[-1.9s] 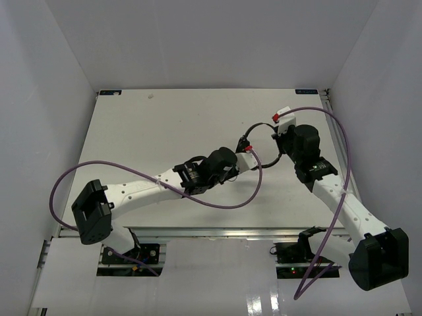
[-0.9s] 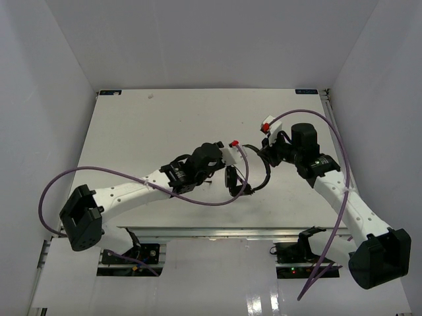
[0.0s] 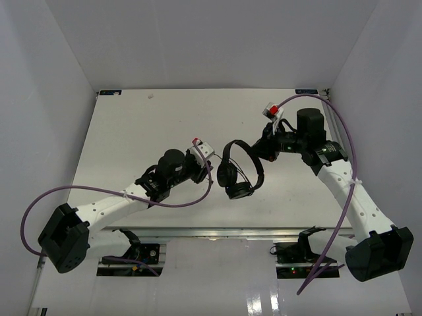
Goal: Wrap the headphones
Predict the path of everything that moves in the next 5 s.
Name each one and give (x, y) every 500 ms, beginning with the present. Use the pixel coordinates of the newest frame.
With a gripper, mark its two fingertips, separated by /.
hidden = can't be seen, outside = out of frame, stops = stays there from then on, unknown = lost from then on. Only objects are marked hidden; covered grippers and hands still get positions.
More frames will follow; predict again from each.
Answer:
black wired headphones: (240, 171) (243, 157) (246, 148) (246, 144) (246, 143) (246, 143) (246, 143) (246, 143) (246, 142) (247, 134) (253, 131)
robot's left gripper: (208, 161)/(213, 167) (211, 168)/(215, 172) (216, 173)/(220, 177) (202, 175)/(213, 189) (221, 169)/(231, 182) (225, 167)/(235, 180) (210, 168)/(224, 179) (220, 175)/(230, 189) (238, 185)/(241, 189) (238, 192)/(238, 192) (244, 215)/(244, 215)
robot's right gripper: (247, 150)/(247, 150) (251, 137)/(251, 137) (255, 132)/(255, 131) (255, 129)/(255, 129) (255, 128)/(255, 128) (255, 129)/(255, 128) (255, 129)/(255, 128) (255, 128)/(255, 128) (255, 128)/(255, 128) (257, 126)/(257, 126) (273, 125)/(274, 125)

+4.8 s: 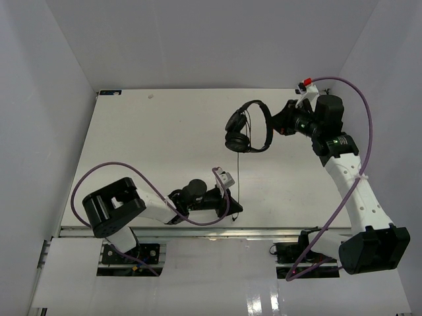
black wired headphones: (248, 128) (260, 137) (257, 156) (252, 175) (242, 174) (232, 160) (229, 151) (229, 145) stops
robot's left gripper: (243, 209)/(243, 209) (248, 222)/(248, 222) (253, 198)/(253, 198) (232, 166)/(232, 166) (218, 172)/(218, 172) (213, 166)/(214, 168) (208, 168)/(211, 171) (202, 165)/(208, 170) (177, 159)/(193, 171) (170, 167)/(187, 176) (170, 169)/(187, 178)
robot's right gripper: (267, 120)/(267, 120) (284, 132)/(284, 132) (284, 146)/(284, 146) (263, 160)/(264, 159) (250, 164)/(250, 163) (242, 151)/(242, 151) (246, 144)/(246, 144) (244, 142)/(251, 142) (254, 138)/(272, 133) (272, 160)/(293, 151) (281, 166)/(302, 159)

